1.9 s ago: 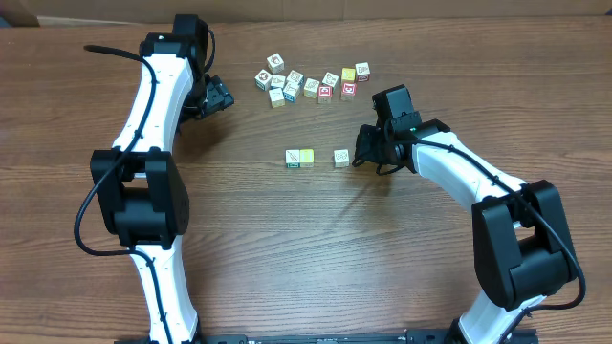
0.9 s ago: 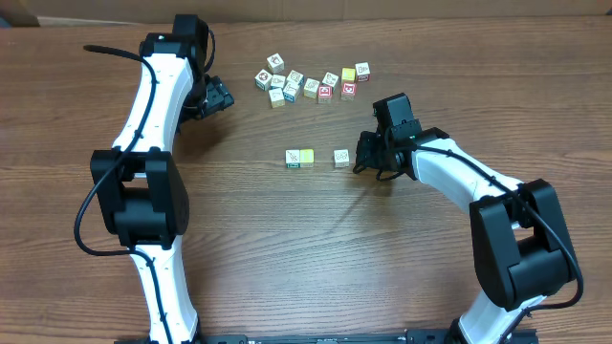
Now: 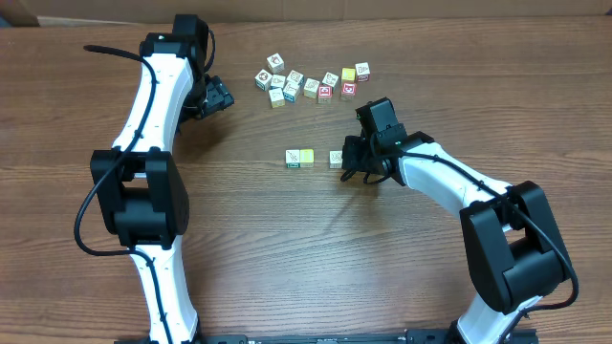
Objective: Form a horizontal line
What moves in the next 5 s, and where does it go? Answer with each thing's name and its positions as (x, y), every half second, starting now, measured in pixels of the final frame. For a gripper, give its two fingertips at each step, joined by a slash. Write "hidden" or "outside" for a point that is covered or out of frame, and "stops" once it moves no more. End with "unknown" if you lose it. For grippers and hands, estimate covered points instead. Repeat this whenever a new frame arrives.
robot's right gripper: (350, 155)/(351, 155) (352, 155)/(353, 155) (351, 156)/(354, 156) (351, 156)/(353, 157) (349, 157)/(351, 157) (351, 157)/(351, 157) (352, 155)/(352, 155) (349, 157)/(350, 157) (339, 158)/(339, 158) stops

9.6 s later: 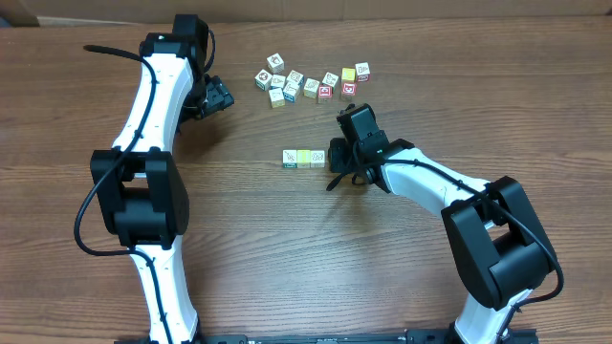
robot's right gripper: (333, 153)/(346, 153) (334, 151)/(356, 151) (321, 99)/(359, 100) (321, 87)/(362, 90) (345, 69)/(385, 76) (343, 66)/(384, 74) (341, 73)/(380, 80) (340, 76)/(379, 83) (340, 76)/(379, 83) (341, 77)/(376, 83) (340, 82)/(374, 88)

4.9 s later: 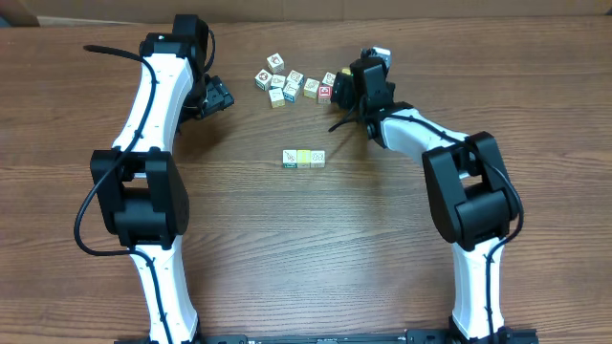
robot's right gripper: (341, 81)/(375, 87) (341, 83)/(373, 89) (346, 86)/(369, 90) (344, 86)/(371, 90) (349, 92)/(369, 95) (351, 89)/(372, 93) (349, 84)/(375, 89) (347, 87)/(372, 91) (347, 89)/(372, 93) stops

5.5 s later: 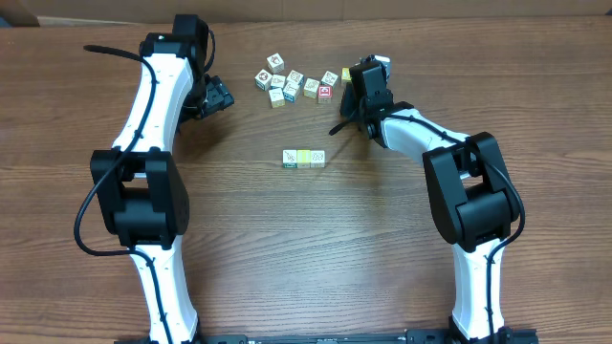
robot's right gripper: (350, 93)/(369, 96) (352, 93)/(368, 95) (350, 88)/(369, 91) (352, 87)/(366, 89) (353, 88)/(365, 89) (352, 89)/(367, 91) (355, 89)/(364, 91) (358, 87)/(368, 89) (362, 83)/(373, 85) (355, 113)/(365, 114) (358, 144)/(369, 145)

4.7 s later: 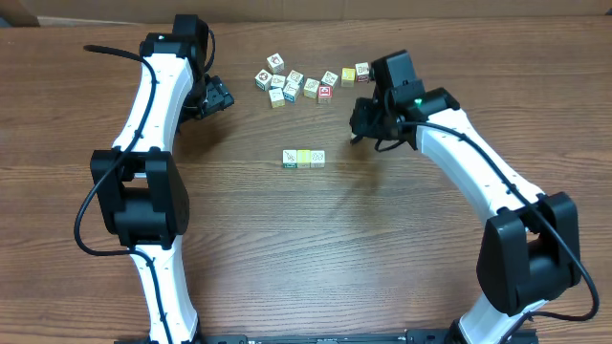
red letter block: (359, 130) (354, 141) (349, 151) (346, 158) hidden hidden hidden hidden hidden hidden hidden
robot's right gripper: (356, 123)/(366, 125) (358, 147)/(369, 149) (350, 148)/(360, 150) stops

